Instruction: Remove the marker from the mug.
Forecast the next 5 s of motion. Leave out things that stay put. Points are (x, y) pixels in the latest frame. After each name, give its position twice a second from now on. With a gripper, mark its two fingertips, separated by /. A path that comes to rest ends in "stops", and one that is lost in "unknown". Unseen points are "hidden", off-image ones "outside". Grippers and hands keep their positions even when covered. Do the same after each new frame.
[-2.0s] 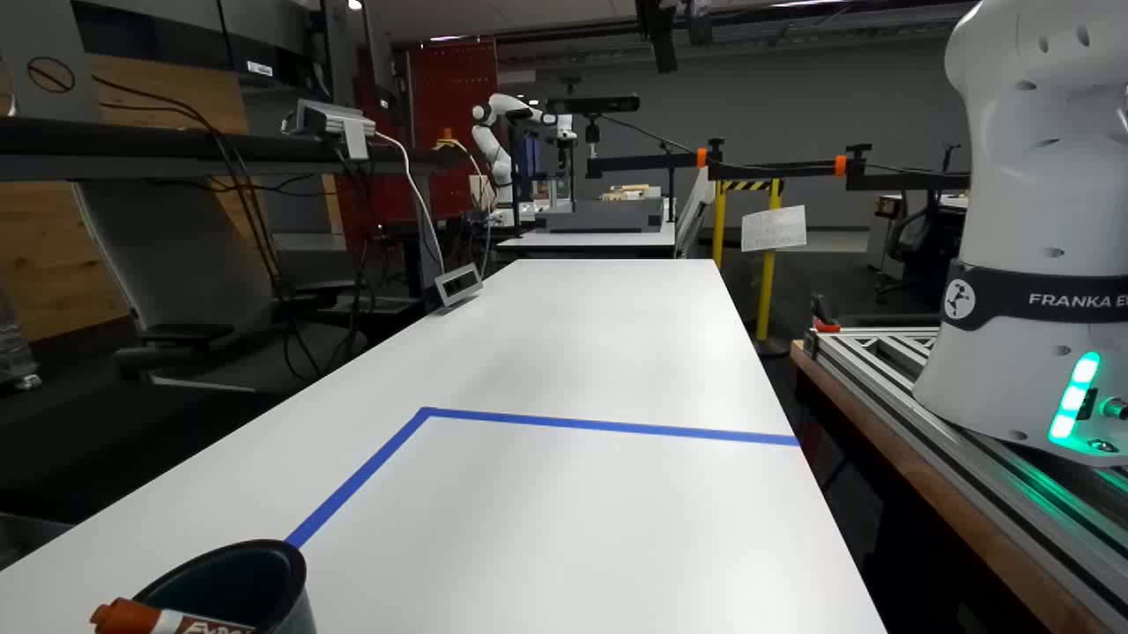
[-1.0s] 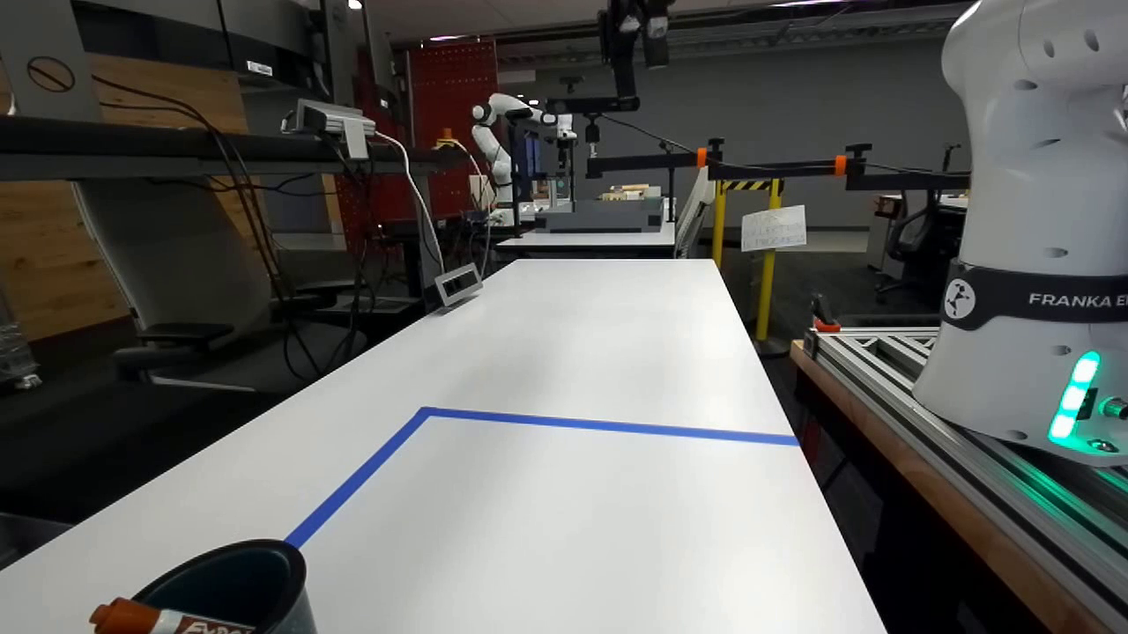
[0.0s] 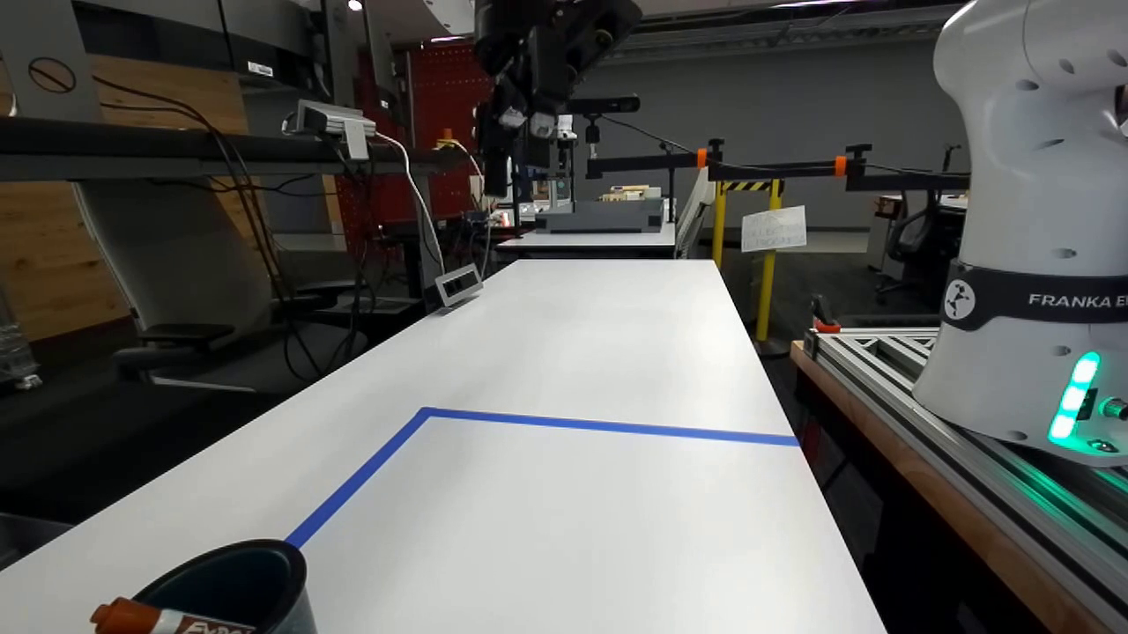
gripper: (498, 197)/(538, 171) (440, 255)/(478, 241) (398, 320)/(439, 318) (344, 371)/(393, 387) (274, 417)/(325, 446) (268, 430)/(320, 461) (269, 438)/(320, 470) (224, 473)/(265, 514) (190, 513)/(216, 572) (149, 551)/(159, 616) (131, 567)/(133, 630)

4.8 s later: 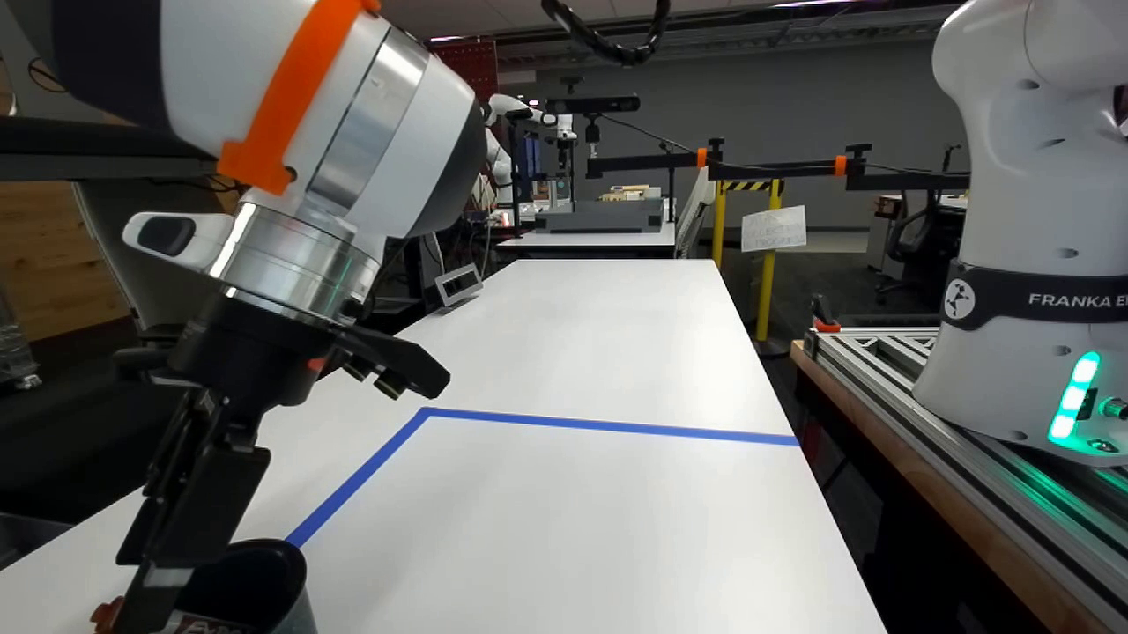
brown Expo marker: (192, 630) (192, 630) (190, 630) (187, 630) (184, 610) (184, 576) (222, 503) (329, 459) (431, 469) (492, 496) (513, 508)
gripper: (137, 563)/(141, 624) (115, 577)/outside (108, 597)/outside (90, 623)/outside (74, 623)/outside (77, 540)/(73, 554) (115, 451)/(112, 458) (249, 413)/(251, 416) (362, 436)/(365, 439) (429, 475)/(432, 480) (470, 507)/(473, 515)

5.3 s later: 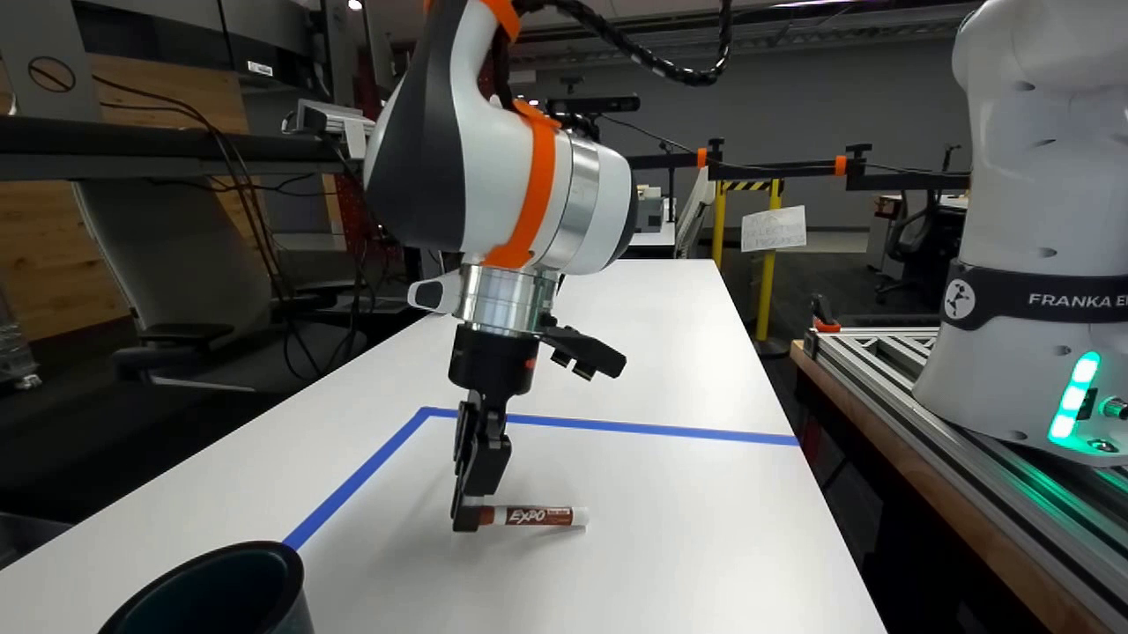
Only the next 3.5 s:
brown Expo marker: (527, 516) (479, 513) (461, 483) (452, 448) (443, 421) (433, 401) (428, 382) (424, 369)
gripper: (462, 519)/(465, 529) (395, 521)/(404, 549) (346, 501)/(368, 562) (393, 475)/(405, 524) (434, 415)/(419, 452) (549, 404)/(551, 439) (517, 347)/(517, 382) (467, 270)/(457, 300)

